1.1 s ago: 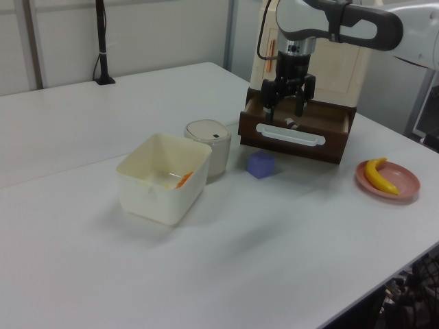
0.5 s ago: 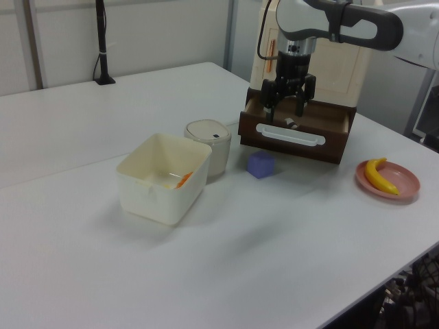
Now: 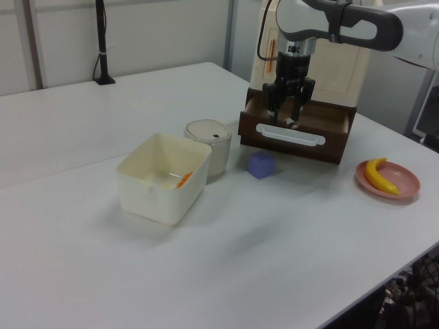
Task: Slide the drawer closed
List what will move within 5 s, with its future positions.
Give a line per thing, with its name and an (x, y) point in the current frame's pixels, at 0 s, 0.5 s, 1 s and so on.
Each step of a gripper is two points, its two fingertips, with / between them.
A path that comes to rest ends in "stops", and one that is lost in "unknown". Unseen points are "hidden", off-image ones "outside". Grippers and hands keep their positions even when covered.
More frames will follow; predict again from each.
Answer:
brown drawer with white handle: (297, 126) (297, 126) (297, 126) (299, 122) (302, 111) (302, 111) (302, 110) stops
gripper: (295, 119)/(273, 123) (281, 140)/(280, 140) (276, 148)/(276, 148) (285, 143)/(284, 143) (300, 117)/(299, 116) (298, 117)/(298, 117) (303, 106)/(302, 106) (302, 99)/(302, 99) (287, 113)/(286, 113) (284, 125)/(284, 124) (285, 117)/(284, 116)

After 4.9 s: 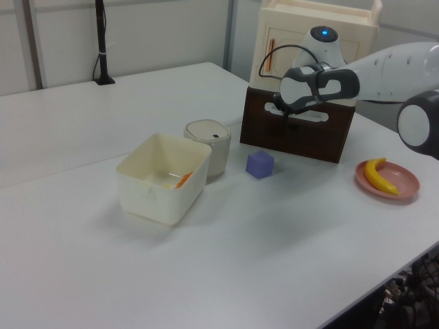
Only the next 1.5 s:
gripper: (285, 117)/(284, 117) (284, 128)/(283, 128) (295, 113)/(276, 115) unknown

